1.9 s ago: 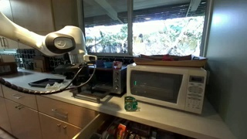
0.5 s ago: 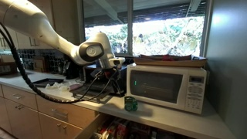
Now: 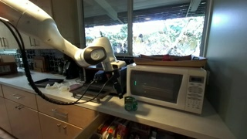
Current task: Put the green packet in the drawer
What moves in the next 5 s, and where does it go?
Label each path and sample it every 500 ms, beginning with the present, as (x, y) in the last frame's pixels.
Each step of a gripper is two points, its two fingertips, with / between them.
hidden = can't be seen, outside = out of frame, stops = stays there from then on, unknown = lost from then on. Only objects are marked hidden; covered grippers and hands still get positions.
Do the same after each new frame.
green tape packet: (131, 104) (131, 104) (131, 104) (130, 103) (127, 100) (112, 101) (99, 107) (97, 119) (99, 126) (102, 128) (103, 133)
gripper: (122, 98)/(119, 93) (126, 101)/(126, 94) (128, 100)/(129, 94) (127, 100)/(127, 98) (126, 98)/(126, 98) (109, 93)/(109, 93) (93, 103)/(93, 103) (93, 113)/(93, 113) (94, 124)/(94, 124) (98, 123)/(98, 123) (99, 130)/(99, 130)

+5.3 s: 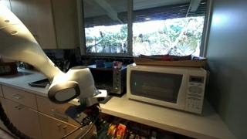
gripper: (99, 129)/(99, 129) (103, 132)/(102, 132) (104, 131)/(104, 131) (104, 133)/(104, 133) (104, 133)/(104, 133) (105, 133)/(104, 133) (106, 132)/(106, 132) (106, 135)/(106, 134) (107, 136)/(107, 136) (104, 134)/(104, 134) outside

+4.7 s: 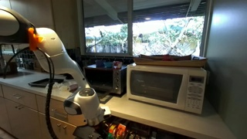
gripper: outside outside (115, 137)/(108, 134) outside outside outside outside outside outside outside outside

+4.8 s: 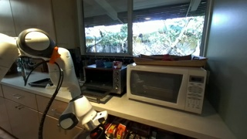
green tape packet: hidden (115, 135) (108, 130) (103, 127) hidden hidden hidden hidden hidden hidden hidden
gripper: outside (114, 130)/(114, 130) (105, 114)/(105, 114) (105, 117)/(105, 117) (106, 123)/(106, 123) (106, 125)/(106, 125) (107, 131)/(107, 131) (112, 135)/(111, 135) (116, 133)/(116, 133) (111, 133)/(111, 133) (111, 134)/(108, 133)

